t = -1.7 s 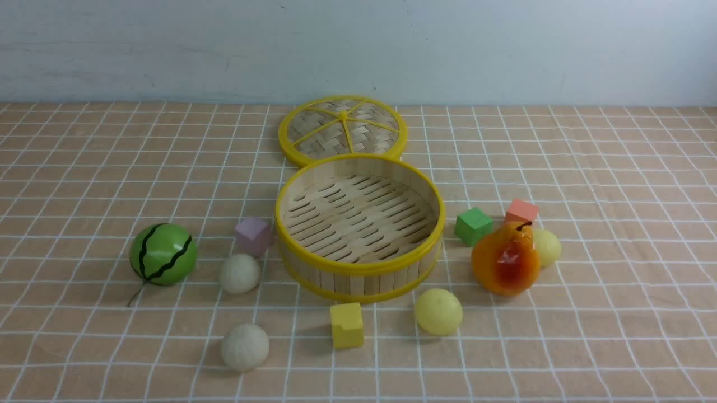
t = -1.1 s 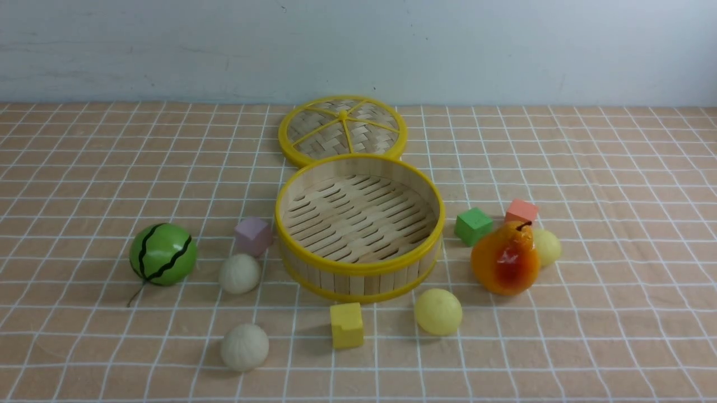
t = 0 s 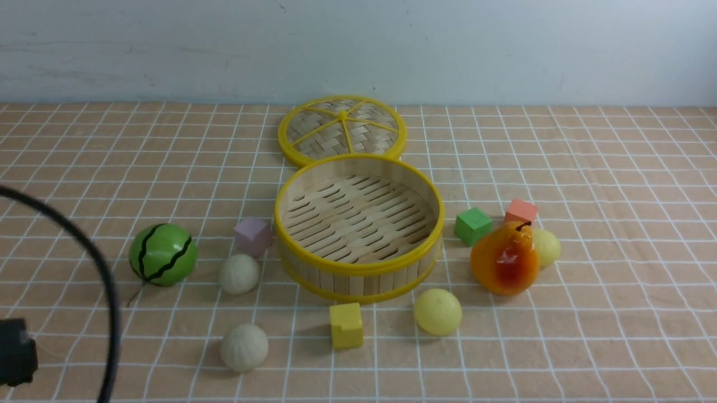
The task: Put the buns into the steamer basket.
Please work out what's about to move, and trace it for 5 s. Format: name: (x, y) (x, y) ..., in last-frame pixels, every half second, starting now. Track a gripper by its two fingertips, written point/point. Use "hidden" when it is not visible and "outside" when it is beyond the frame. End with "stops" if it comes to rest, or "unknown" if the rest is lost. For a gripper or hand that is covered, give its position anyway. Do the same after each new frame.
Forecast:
white bun: (244, 347) (244, 347) (244, 347) (244, 347) (241, 340) (316, 213) (338, 243) stops
robot's left gripper: (13, 355)/(13, 355) (223, 317)/(223, 317) (230, 323)/(253, 327) (239, 329)/(261, 333) (243, 325)/(243, 325) (314, 199)/(314, 199) (333, 229)/(348, 234) (229, 225)/(239, 228) (234, 250)/(247, 253) (227, 257)/(250, 262) (232, 264)/(249, 268)

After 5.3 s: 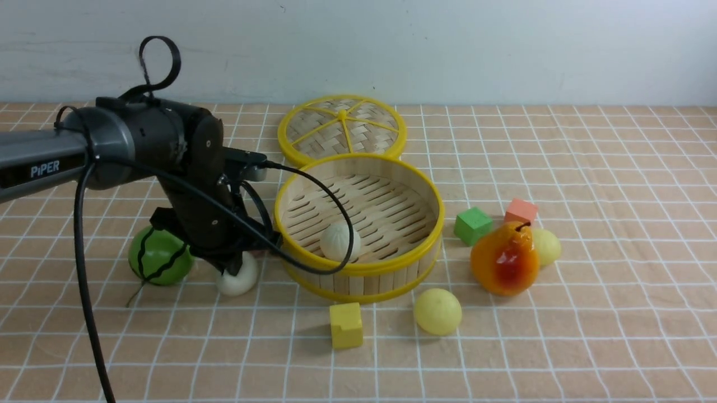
white bun: (236, 274) (308, 187) (319, 205) stops
robot's left gripper: (236, 266)/(236, 266) (309, 179)/(309, 179) (297, 189)/(331, 198) (231, 119)/(231, 119) (167, 302)/(167, 302) (133, 379)/(133, 379) (133, 396)/(133, 396) stops
robot's right gripper: outside outside outside outside outside outside (667, 368)/(669, 367) (471, 303)/(474, 301) (423, 290)/(444, 283) (421, 297)/(442, 290) (432, 306)/(438, 304)

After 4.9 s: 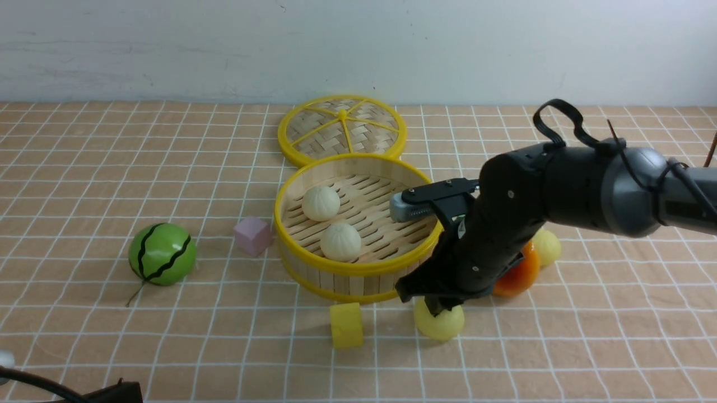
yellow bun: (439, 317) (416, 275) (393, 233) (388, 240) stops
yellow bun: (540, 247) (540, 247) (540, 247) (540, 247) (540, 247) (540, 247) (544, 242) (528, 214) (411, 198) (382, 199) (382, 199)
robot's right gripper: (428, 307)/(441, 302) (439, 274)/(440, 273) (394, 215)/(396, 214) (380, 206)/(417, 196) (549, 221)/(574, 219) (530, 224)/(552, 226) (528, 236)/(545, 236) (543, 178)/(544, 177) (397, 169)/(402, 168) (369, 182)/(401, 178) (506, 179)/(516, 176)

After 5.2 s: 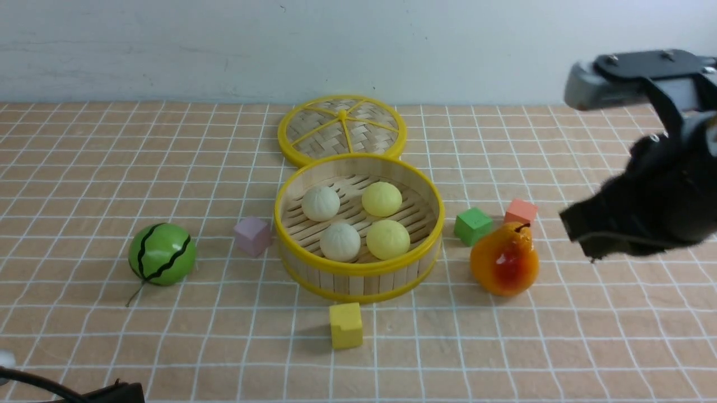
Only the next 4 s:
robot's left gripper: (129, 397)/(138, 398) (128, 397)/(139, 398) (127, 397)/(139, 398) (127, 397)/(140, 398) (126, 398)/(141, 399) (110, 390)/(125, 391) outside stops
robot's right gripper: (578, 235)/(578, 235) (686, 345)/(686, 345) outside outside stops

